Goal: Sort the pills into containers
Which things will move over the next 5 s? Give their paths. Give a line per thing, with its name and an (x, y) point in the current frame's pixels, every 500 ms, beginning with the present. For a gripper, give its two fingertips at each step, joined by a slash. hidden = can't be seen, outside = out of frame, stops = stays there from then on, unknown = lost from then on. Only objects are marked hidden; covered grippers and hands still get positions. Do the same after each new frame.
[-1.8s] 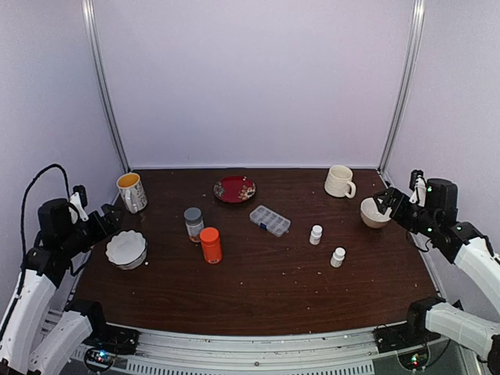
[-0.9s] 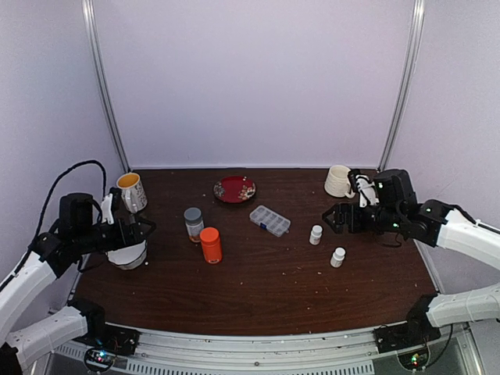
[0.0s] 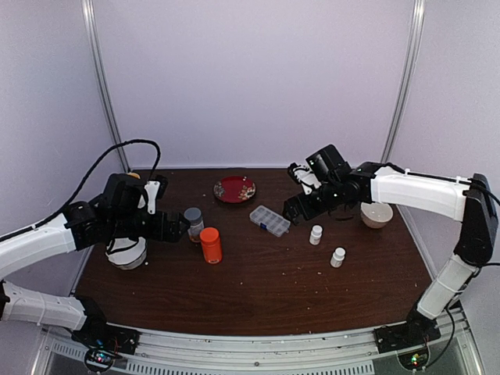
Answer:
clear plastic pill organizer: (270, 221) (270, 221) (270, 221) (270, 221) (272, 225) (276, 234) (279, 235) (281, 237) (285, 244) (286, 264) (284, 271)
orange pill bottle: (211, 245) (211, 245) (211, 245) (211, 245) (211, 245) (211, 245) (211, 245) (217, 237) (225, 213) stops
robot's left gripper: (162, 220)/(189, 225) (155, 217)/(183, 219) (152, 212)/(180, 213) (158, 212)/(185, 214) (170, 224)/(196, 229) (192, 224)/(219, 236) (198, 232)/(220, 242) (204, 233)/(219, 239) (219, 199)/(233, 204) (217, 200)/(239, 208) (210, 188)/(237, 197)
robot's right gripper: (285, 215)/(310, 203) (268, 223)/(290, 209) (265, 228)/(286, 213) (270, 231)/(286, 217) (273, 233)/(286, 222) (279, 246)/(294, 235) (281, 250)/(297, 239) (284, 253)/(300, 242) (288, 261)/(304, 250) (288, 277)/(305, 265) (279, 287)/(304, 270)

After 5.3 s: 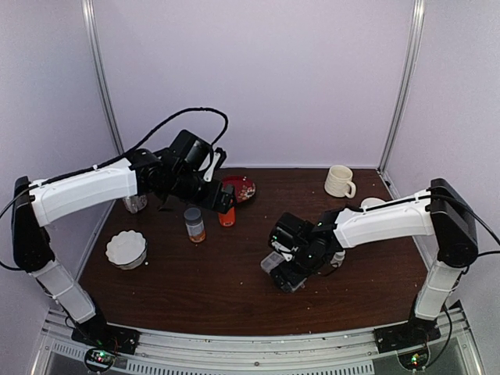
clear plastic pill organizer: (282, 272) (274, 279) (273, 280) (273, 280) (273, 278) (267, 272) (260, 264) (259, 263) (256, 261) (251, 259) (250, 258)
robot's left gripper: (205, 195)/(234, 203) (207, 231)/(233, 234) (237, 257)/(260, 257) (207, 254)/(230, 253) (197, 258)/(221, 256) (225, 264)/(244, 259) (241, 260)/(252, 255) (248, 256)/(253, 253) (250, 246)/(255, 244) (241, 249)/(247, 246) (239, 250)/(244, 246)
robot's right gripper: (278, 285)/(302, 269) (277, 292)/(294, 283) (276, 282)/(299, 276) (264, 292)/(292, 282) (267, 292)/(289, 284) (259, 280)/(280, 274) (252, 283)/(272, 275) (253, 283)/(279, 272) (258, 274)/(274, 269) (243, 273)/(269, 262) (245, 283)/(271, 271)

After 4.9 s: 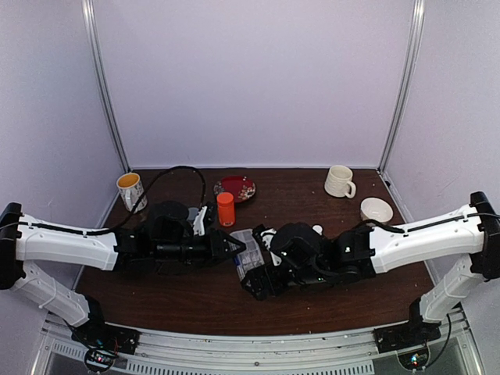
clear plastic pill organizer: (249, 259) (251, 256) (251, 258) (246, 259) (247, 259) (248, 256) (250, 252) (251, 250) (256, 249) (263, 255) (255, 258)
robot's left gripper: (239, 250)/(245, 247) (239, 249)/(244, 246) (232, 253)/(244, 243) (233, 260)/(243, 253) (240, 264)/(244, 261) (239, 262)/(243, 259) (239, 258)/(243, 256) (240, 258)/(244, 255) (233, 263)/(249, 249) (225, 258)/(238, 249) (234, 245)/(241, 242)
robot's right gripper: (243, 284)/(271, 270) (245, 281)/(266, 270) (246, 282)/(266, 272) (243, 281)/(262, 273) (245, 281)/(264, 273) (245, 278)/(266, 270) (248, 273)/(270, 263) (249, 271)/(272, 260) (259, 266)/(281, 255) (262, 276)/(282, 267) (256, 280)/(271, 272)

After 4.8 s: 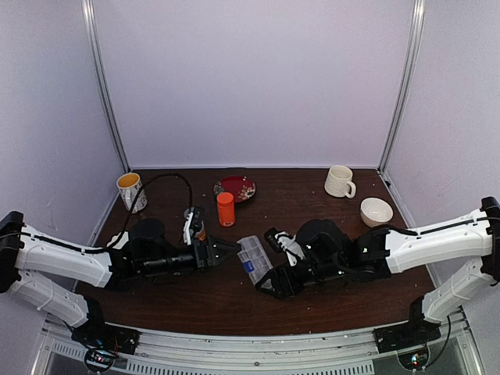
clear plastic pill organizer: (257, 263) (251, 245) (248, 242) (248, 243) (247, 244) (247, 245) (250, 248) (256, 250) (259, 251) (261, 253) (276, 256)
robot's left gripper: (230, 253)/(240, 247) (238, 235)/(241, 237) (243, 230)/(244, 232) (243, 226)/(243, 228) (244, 226)/(241, 226) (246, 228)/(242, 228) (247, 233)/(245, 233) (248, 235)/(248, 235) (246, 235)/(246, 235) (246, 238)/(248, 239) (228, 234)/(241, 237)
robot's right gripper: (258, 286)/(274, 277) (255, 270)/(266, 265) (253, 269)/(260, 265) (252, 268)/(258, 264) (253, 272)/(258, 267) (252, 271)/(258, 266) (260, 263)/(270, 257) (268, 265)/(281, 257) (270, 270)/(280, 264) (275, 264)/(277, 263) (293, 263)/(295, 262)

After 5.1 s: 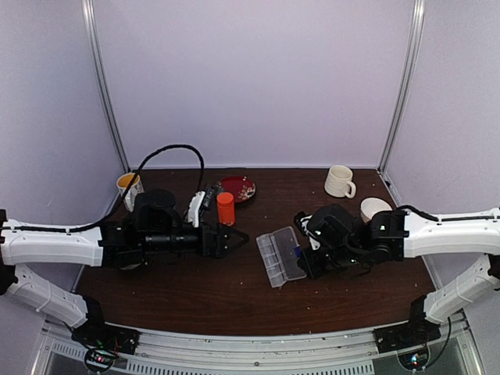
clear plastic pill organizer: (281, 256) (287, 265) (288, 268) (291, 272) (293, 276) (294, 278) (293, 279) stops
robot's left gripper: (230, 235)/(248, 239) (256, 265)/(267, 267) (271, 269)/(275, 269) (267, 284)/(271, 284) (265, 283)/(271, 283) (257, 279)/(264, 280) (261, 272)/(272, 272) (253, 276)/(272, 276) (255, 275)/(274, 275) (258, 265)/(278, 265) (262, 273)/(274, 274)
robot's right gripper: (300, 263)/(301, 262) (308, 269)/(310, 268) (305, 273)/(308, 272) (304, 281)/(312, 279) (311, 284)/(321, 282) (310, 278)/(319, 277) (307, 276)/(313, 274) (303, 279)/(307, 279) (301, 277)/(314, 276) (304, 280)/(318, 278) (307, 282)/(321, 279)

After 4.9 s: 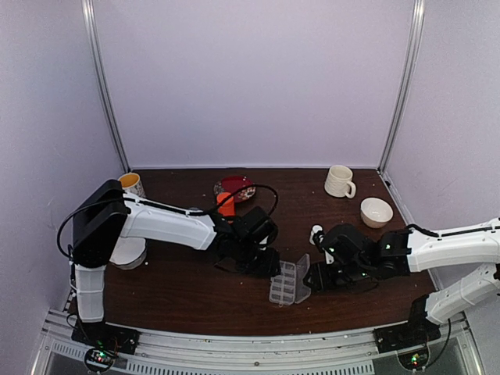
clear plastic pill organizer: (290, 280) (291, 281) (291, 282) (290, 282) (288, 282) (284, 282) (280, 283) (282, 280) stops
robot's left gripper: (263, 271)/(279, 273) (261, 274)/(270, 275) (261, 274)/(270, 275) (261, 273)/(270, 275) (259, 273)/(268, 274) (256, 274)/(264, 275) (249, 274)/(258, 276) (256, 270)/(264, 271) (247, 249)/(268, 252) (193, 221)/(226, 227) (165, 216)/(195, 220)
robot's right gripper: (305, 281)/(319, 279) (319, 287)/(333, 283) (322, 291)/(335, 286) (312, 276)/(312, 276) (310, 286)/(310, 286) (304, 288)/(304, 288) (300, 286)/(300, 286) (303, 281)/(303, 281) (311, 260)/(313, 260) (322, 236)/(339, 233) (321, 232)/(350, 226)

